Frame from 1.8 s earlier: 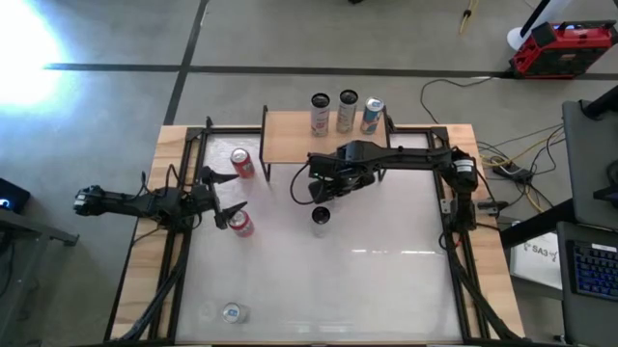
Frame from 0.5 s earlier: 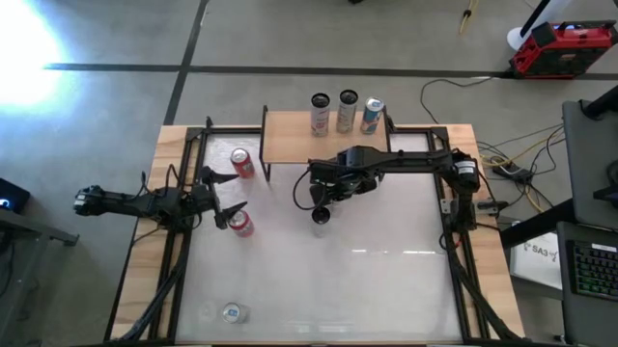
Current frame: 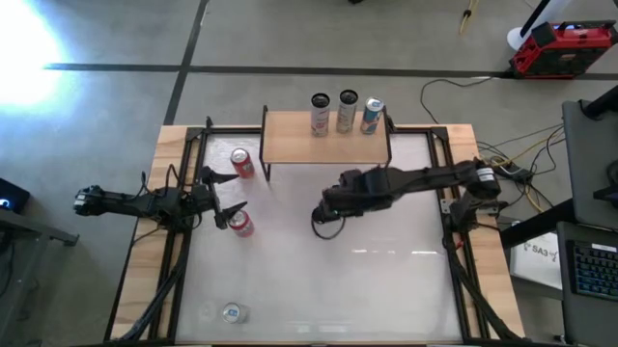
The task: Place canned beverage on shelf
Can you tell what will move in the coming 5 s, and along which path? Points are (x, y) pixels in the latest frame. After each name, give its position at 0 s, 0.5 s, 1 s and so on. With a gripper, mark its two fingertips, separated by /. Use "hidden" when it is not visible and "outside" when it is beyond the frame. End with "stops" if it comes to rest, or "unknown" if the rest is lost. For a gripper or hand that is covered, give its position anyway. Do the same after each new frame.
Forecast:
robot's right gripper: (331, 210)/(356, 204) (344, 238)/(370, 236) (368, 233)/(388, 229) (365, 235)/(374, 220) (379, 252)/(375, 230) (391, 242)/(383, 223) (393, 236)/(385, 216) stops

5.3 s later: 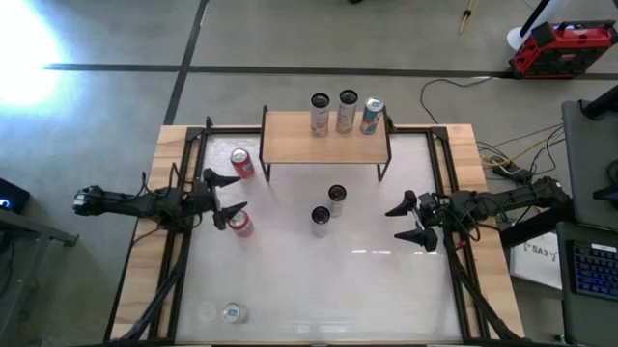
robot's left gripper: (241, 179)/(247, 201) (243, 183)/(244, 198) (248, 197)/(245, 210) (254, 194)/(261, 207) (254, 199)/(274, 212) (244, 219)/(268, 226) (230, 247)/(256, 250) (216, 287)/(242, 290) (215, 307)/(244, 313) (217, 314)/(246, 319) (220, 314)/(248, 313)

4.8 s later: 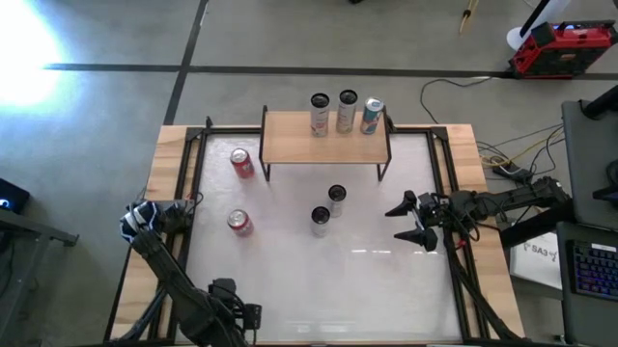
light blue beverage can: hidden hidden hidden hidden hidden (285, 256) (287, 249) (292, 237) (291, 234) (288, 231) (285, 220)
robot's left gripper: (220, 314)/(247, 316) (223, 314)/(248, 311) (227, 313)/(243, 312) (231, 307)/(247, 308) (256, 286)/(271, 290) (275, 257)/(289, 261) (282, 238)/(296, 240) (285, 229)/(300, 230) (282, 227)/(297, 228) (282, 225)/(296, 227) (278, 213)/(292, 215)

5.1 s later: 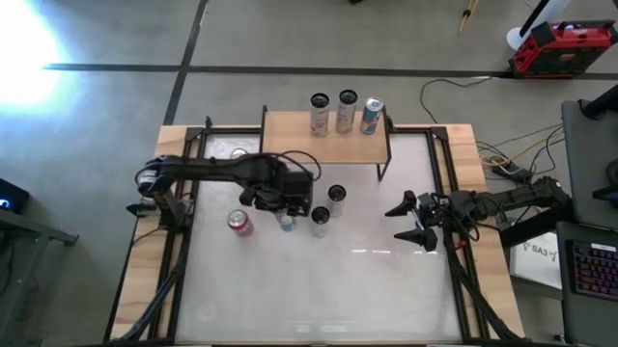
light blue beverage can: (285, 218) (278, 201) (281, 181) (287, 160) (288, 144) (284, 142) stops
robot's left gripper: (278, 209)/(291, 212) (272, 189)/(284, 195) (280, 164)/(292, 172) (279, 151)/(292, 157) (276, 136)/(289, 142) (273, 132)/(287, 138) (272, 138)/(285, 143) stops

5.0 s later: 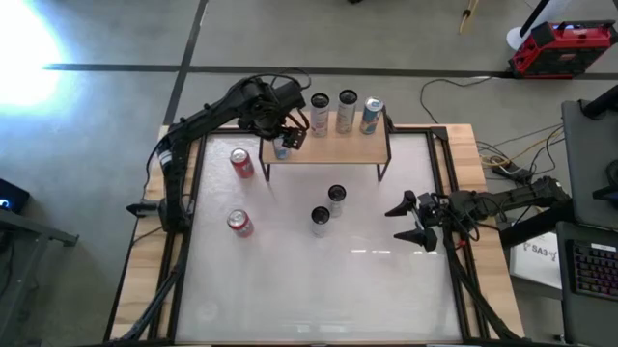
light blue beverage can: (280, 146) (280, 145) (282, 145) (282, 144) (282, 144) (282, 142) (299, 141) (316, 141) (332, 140) (343, 139) (354, 141)
robot's left gripper: (272, 137)/(288, 144) (271, 136)/(288, 141) (273, 137)/(291, 140) (272, 142)/(290, 142) (272, 140)/(290, 137) (275, 136)/(290, 136) (283, 134)/(298, 135) (308, 134)/(322, 137) (323, 133)/(337, 136) (337, 132)/(351, 137) (347, 131)/(361, 136)

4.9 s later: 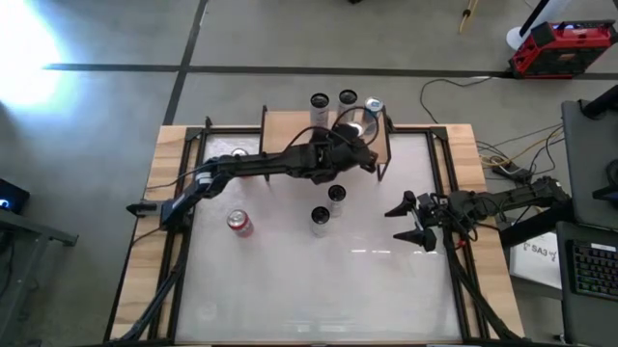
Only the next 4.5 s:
light blue beverage can: (352, 141) (360, 140) (365, 138) (366, 138) (367, 138) (368, 138) stops
robot's left gripper: (346, 131)/(360, 137) (354, 131)/(367, 138) (358, 127)/(370, 134) (363, 128)/(375, 136) (364, 128)/(377, 137) (363, 127)/(377, 136) (361, 127)/(379, 139) (361, 133)/(378, 146) stops

